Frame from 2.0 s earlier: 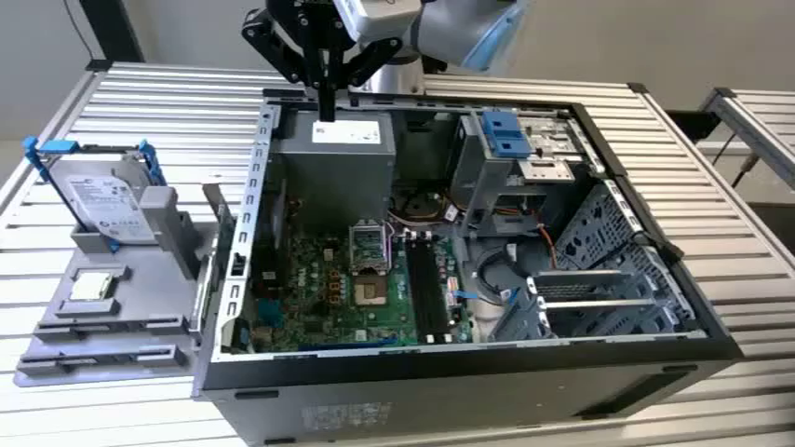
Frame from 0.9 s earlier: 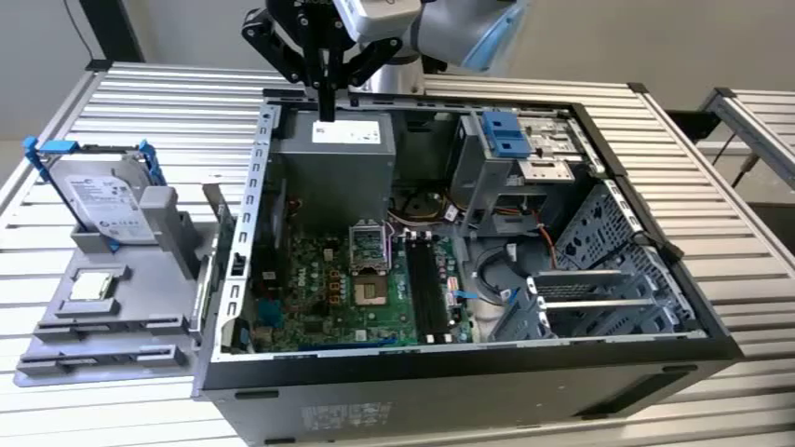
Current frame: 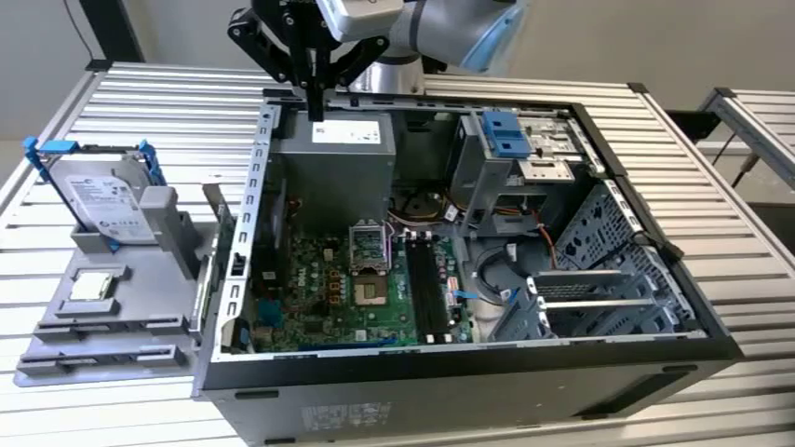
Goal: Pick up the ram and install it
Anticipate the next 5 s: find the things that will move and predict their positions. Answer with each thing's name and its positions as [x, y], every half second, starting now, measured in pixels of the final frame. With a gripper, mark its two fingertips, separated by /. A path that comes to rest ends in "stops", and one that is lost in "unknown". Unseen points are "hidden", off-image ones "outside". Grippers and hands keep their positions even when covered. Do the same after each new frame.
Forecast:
gripper: [316, 120]/[317, 118] [303, 120]/[304, 118] [290, 120]/[291, 118] [277, 120]/[278, 118] [262, 120]/[264, 118] [247, 120]/[250, 117] [233, 119]/[236, 117] [220, 119]/[223, 117] [203, 119]/[206, 117] [183, 119]/[186, 117] [164, 119]/[167, 117]

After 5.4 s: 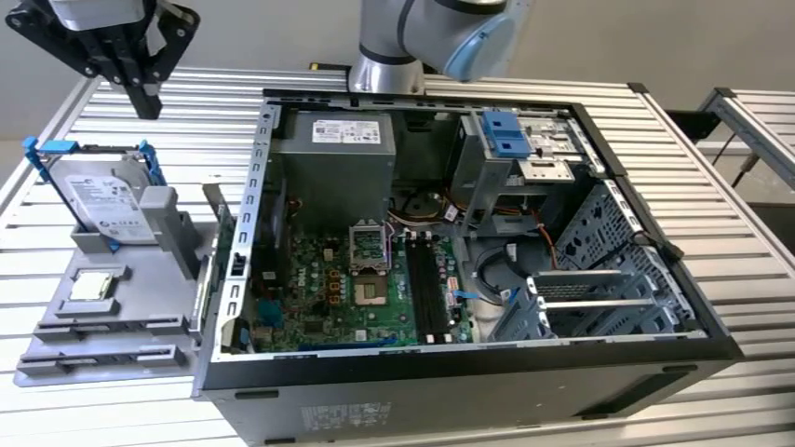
gripper: [148, 119]/[152, 117] [122, 118]/[126, 116] [98, 118]/[102, 115] [74, 118]/[79, 115] [57, 118]/[62, 115] [37, 117]/[43, 114] [28, 118]/[35, 115] [21, 124]/[27, 121] [14, 133]/[20, 129] [12, 134]/[18, 130] [9, 139]/[15, 135]

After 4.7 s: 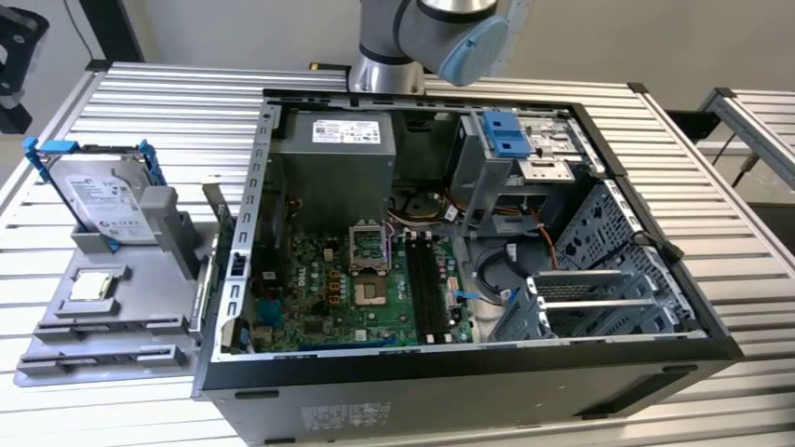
gripper: [11, 134]/[17, 130] [7, 142]/[13, 138] [3, 149]/[9, 146] [0, 156]/[5, 153] outside outside outside outside outside outside outside

